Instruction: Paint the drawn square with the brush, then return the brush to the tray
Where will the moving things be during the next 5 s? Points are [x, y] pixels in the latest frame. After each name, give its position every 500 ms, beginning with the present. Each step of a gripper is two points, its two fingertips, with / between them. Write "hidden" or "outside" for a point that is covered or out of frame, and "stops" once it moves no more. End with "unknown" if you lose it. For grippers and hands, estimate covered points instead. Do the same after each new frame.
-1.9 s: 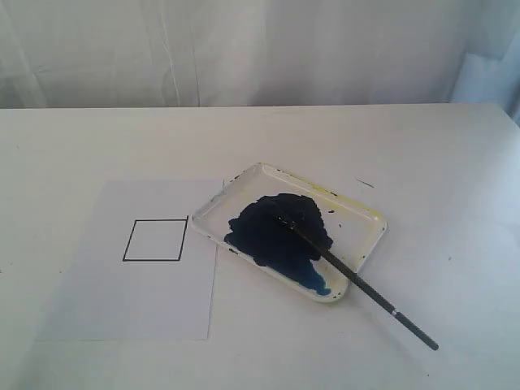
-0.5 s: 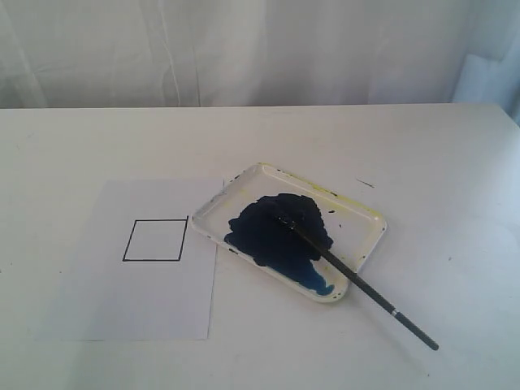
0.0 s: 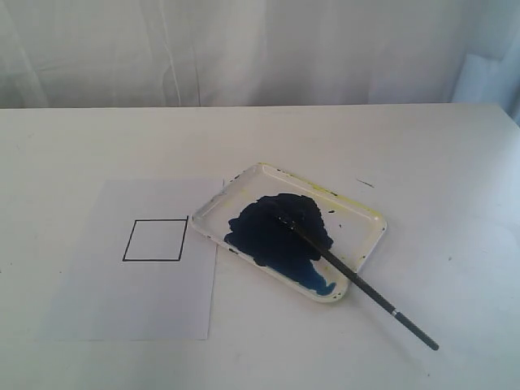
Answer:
robot's left gripper: outside outside outside/[18, 184] [40, 195]/[70, 198] [59, 183]/[91, 182] [85, 196]/[126, 196] [95, 187]/[135, 188] [109, 190]/[149, 192] stops
robot's right gripper: outside outside outside [453, 143]/[478, 140] [398, 189]/[435, 174] [382, 223]/[414, 204] [369, 242]/[396, 220] [369, 251]/[401, 221] [368, 260]/[398, 227] [362, 298]/[391, 266] [357, 302]/[382, 272]

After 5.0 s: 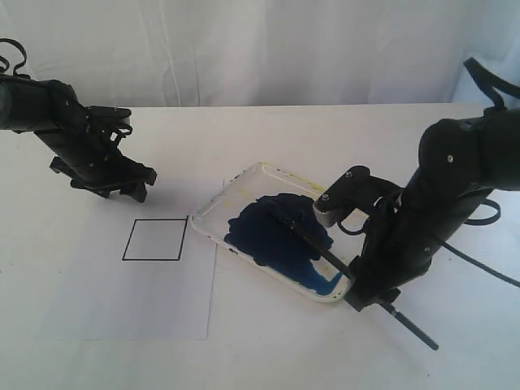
black paintbrush: [351, 277] [351, 277] [351, 277] [351, 276] [363, 263] [366, 235] [329, 227] [284, 224] [254, 218] [232, 210] [226, 213]
robot's right gripper: [357, 302]/[382, 272] [348, 306]/[376, 280] [355, 308]/[377, 287] [364, 301]/[370, 295] [382, 291]/[388, 283] [388, 251]/[392, 243] [360, 242]/[362, 234] [312, 235]/[313, 227] [283, 224]/[285, 217] [262, 216]/[263, 208] [259, 215]/[260, 208]

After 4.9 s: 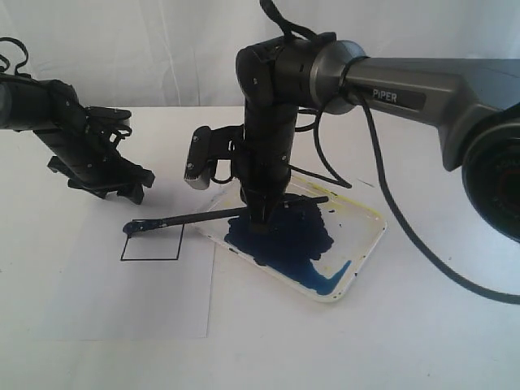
black paintbrush: [226, 214] [228, 208] [231, 212] [237, 209] [243, 205] [248, 202] [253, 197] [258, 193] [263, 190] [266, 179] [249, 172]
robot's right gripper: [258, 218]/[259, 211] [261, 213]/[261, 205] [264, 215]/[265, 208] [274, 213]/[274, 206] [277, 211]/[277, 203] [287, 202]/[287, 194] [289, 196]/[289, 188] [293, 193]/[292, 185] [301, 191]/[300, 183] [297, 177]/[296, 169] [283, 153]/[279, 145]

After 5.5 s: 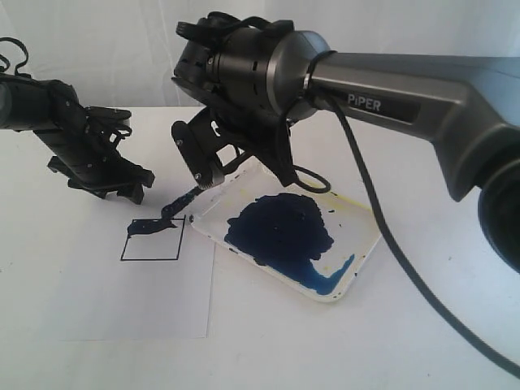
black paintbrush: [232, 166] [235, 166] [236, 167] [236, 166] [234, 166] [233, 166] [235, 170] [234, 171] [236, 178] [235, 181] [232, 180]
robot's right gripper: [274, 144]/[269, 136] [275, 139]/[270, 132] [276, 134]/[271, 127] [275, 139]/[270, 132] [271, 132]/[266, 125] [268, 139]/[262, 132] [268, 139]/[262, 132] [270, 146]/[264, 139] [272, 152]/[266, 145] [269, 157]/[263, 150] [263, 142]/[257, 136]

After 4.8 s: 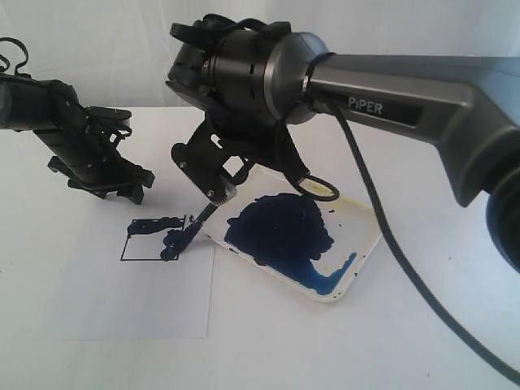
black paintbrush: [235, 181] [229, 179] [223, 177] [219, 177] [219, 176] [216, 175] [219, 186] [222, 195] [217, 200] [214, 211] [212, 217]
white paper with drawn square: [142, 256] [139, 257] [136, 259] [133, 260] [128, 263] [120, 266] stops
robot's right gripper: [271, 149]/[265, 143] [265, 138]/[259, 131] [262, 133]/[256, 126] [257, 149]/[252, 142] [254, 159]/[249, 152] [252, 149]/[247, 142] [254, 171]/[251, 163] [260, 194]/[258, 186] [250, 196]/[248, 187] [248, 206]/[246, 198] [242, 215]/[240, 207]

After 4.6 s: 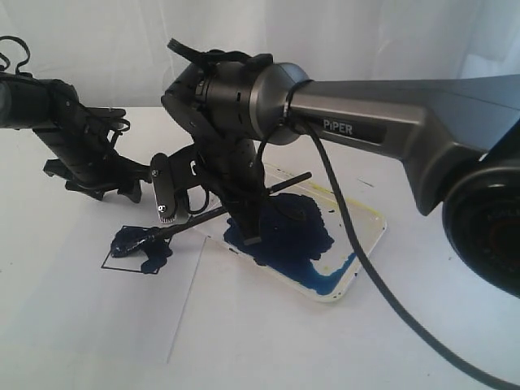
black paintbrush: [213, 214] [211, 218] [213, 219] [219, 215] [226, 211] [224, 209] [234, 196] [235, 189] [243, 194] [245, 200] [248, 199]
white paper with drawn square: [121, 267] [123, 266] [127, 264] [133, 258] [140, 253] [137, 252] [145, 248] [145, 248] [145, 248] [142, 249] [146, 247]
robot's left gripper: [103, 196]/[144, 195] [103, 197]/[144, 196] [103, 196]/[144, 196] [98, 196]/[139, 198] [89, 192]/[129, 199] stops
robot's right gripper: [249, 207]/[247, 198] [242, 215]/[240, 207] [255, 212]/[253, 203] [265, 209]/[263, 201] [262, 204]/[260, 196] [258, 205]/[256, 197] [263, 189]/[261, 180] [268, 181]/[266, 173] [277, 189]/[275, 181] [279, 198]/[276, 190] [283, 194]/[280, 186]

